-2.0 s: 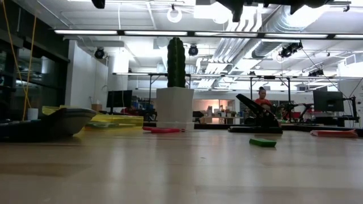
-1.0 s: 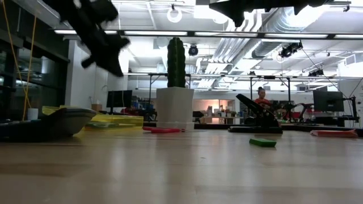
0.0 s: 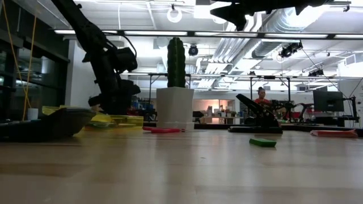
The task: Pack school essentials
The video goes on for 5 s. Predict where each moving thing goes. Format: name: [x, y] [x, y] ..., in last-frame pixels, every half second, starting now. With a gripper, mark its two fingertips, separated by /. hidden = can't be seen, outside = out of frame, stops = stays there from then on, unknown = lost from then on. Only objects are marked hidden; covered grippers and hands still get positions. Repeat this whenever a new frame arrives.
green eraser: [263, 143] [263, 143] [263, 143] [263, 143] [263, 143] [263, 143] [263, 143] [264, 143] [268, 142] [278, 129] [267, 86]
robot's left gripper: [120, 122]/[125, 121] [142, 54]/[148, 49] outside outside outside outside outside outside outside stops
robot's right gripper: outside/[209, 12] outside/[209, 11] outside/[209, 9] outside/[209, 10] [216, 11]/[220, 32] [246, 57]/[264, 76] [240, 102]/[267, 108] [245, 138]/[275, 140] [259, 146]/[271, 146] [268, 122]/[274, 121] [266, 96]/[269, 99]

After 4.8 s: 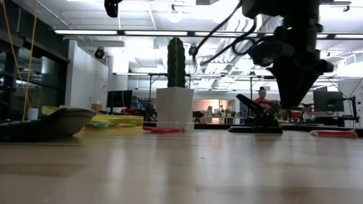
green eraser: [289, 108] [234, 52] hidden hidden hidden hidden hidden hidden hidden hidden hidden
robot's left gripper: outside outside outside [158, 2]/outside [186, 14]/[190, 8] [185, 6]/[191, 1] [183, 2]/outside [185, 4]/outside [187, 1]/outside [188, 3]/[188, 3] outside
robot's right gripper: [285, 108]/[290, 108] [228, 51]/[229, 56] [211, 2]/[211, 6] outside/[208, 0] outside outside/[188, 1] outside outside outside outside outside

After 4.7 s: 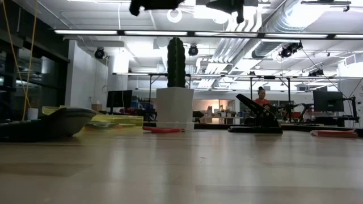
green eraser: hidden hidden hidden [133, 70] [128, 103] [125, 123] stops
robot's left gripper: [177, 7]/[177, 7] outside outside [130, 73]/[130, 73] [126, 116]/[126, 116] [123, 115]/[129, 114] [143, 58]/[149, 50] outside outside [155, 10]/outside [153, 92]/[162, 88]
robot's right gripper: outside/[205, 4] outside outside outside outside outside outside outside outside outside outside

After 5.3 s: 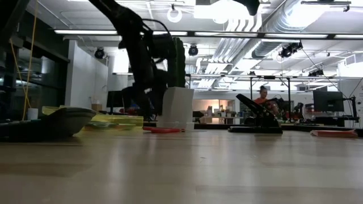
red-handled scissors: [167, 130] [166, 130] [166, 130] [166, 130] [167, 126] [165, 92] hidden hidden hidden hidden [116, 23]
robot's left gripper: [150, 115]/[159, 114] [148, 127]/[156, 128] [151, 124]/[158, 124] [148, 131]/[155, 131] [150, 132]/[150, 132] [157, 101]/[157, 101] [144, 29]/[144, 29] outside outside outside [104, 40]/[105, 40]

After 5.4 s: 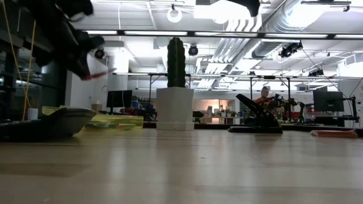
red-handled scissors: [100, 74] [109, 112] [107, 121] [109, 122] stops
robot's left gripper: [87, 79]/[87, 79] [94, 113]/[95, 113] [92, 119]/[94, 119] [104, 97]/[112, 95] outside outside outside outside stops
robot's right gripper: outside outside/[222, 0] outside/[222, 2] outside/[222, 2] outside/[222, 1] outside/[222, 1] [240, 37]/[247, 51] [309, 109]/[313, 103] [324, 128]/[322, 118] [331, 137]/[330, 128] [333, 135]/[333, 134]

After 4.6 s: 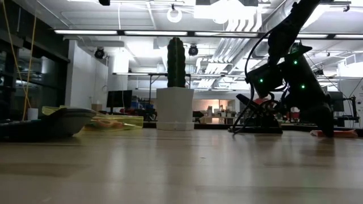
pink sticky note pad: [334, 134] [331, 134] [330, 134] [329, 134] stops
robot's right gripper: [331, 137]/[330, 129] [333, 135]/[333, 134] [316, 122]/[316, 122] [345, 115]/[346, 114] [354, 127]/[350, 123] [348, 133]/[345, 128] [350, 133]/[350, 132] [343, 126]/[343, 126] [316, 106]/[316, 106] [308, 106]/[308, 106] [316, 118]/[316, 118]

